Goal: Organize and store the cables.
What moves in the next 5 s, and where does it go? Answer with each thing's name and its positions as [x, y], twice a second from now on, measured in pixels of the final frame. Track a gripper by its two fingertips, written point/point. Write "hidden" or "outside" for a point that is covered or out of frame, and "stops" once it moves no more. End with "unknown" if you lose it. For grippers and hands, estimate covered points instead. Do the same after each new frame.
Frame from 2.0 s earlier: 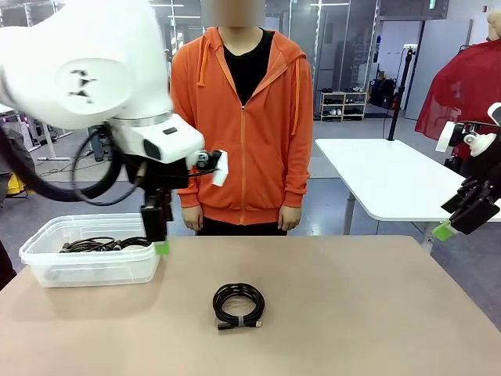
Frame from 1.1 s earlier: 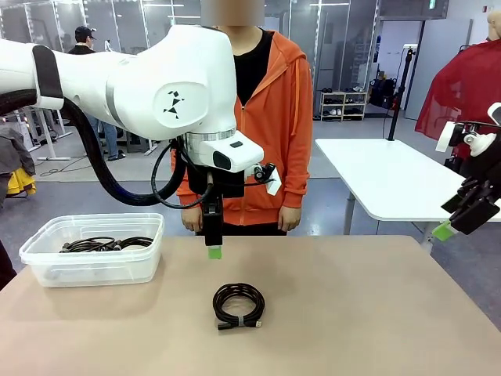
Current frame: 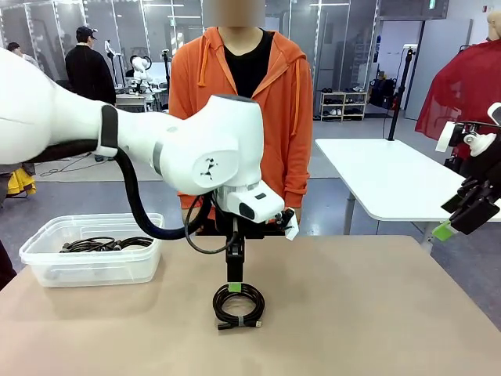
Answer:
coiled black cable with grey strap: [239, 305] [239, 305] [239, 305] [239, 305] [239, 301] [239, 290] [239, 279] [238, 269] [235, 259] [215, 237] [157, 210]
robot's left gripper: [235, 288]/[237, 260] [236, 301]/[238, 274] [237, 318]/[239, 290] [242, 325]/[243, 298] [244, 321]/[245, 319] [244, 324]/[244, 318] [245, 323]/[246, 318] [234, 279]/[236, 273] [233, 278]/[234, 273] [229, 273]/[230, 268] [150, 222]/[153, 218]

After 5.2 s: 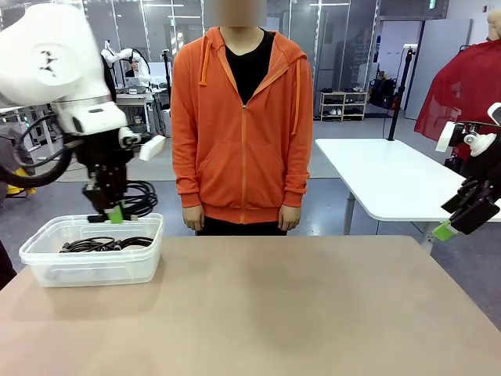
coiled black cable with grey strap: [126, 201] [116, 202] [106, 203] [104, 203] [110, 210] [118, 221] [124, 228] [128, 237] stops
robot's left gripper: [120, 221]/[123, 217] [95, 222]/[98, 218] [96, 223]/[99, 219] [100, 218]/[102, 215] [106, 222]/[108, 219] [115, 236]/[117, 234] [120, 240]/[122, 238] [121, 244]/[128, 236] [118, 234]/[128, 223] stops

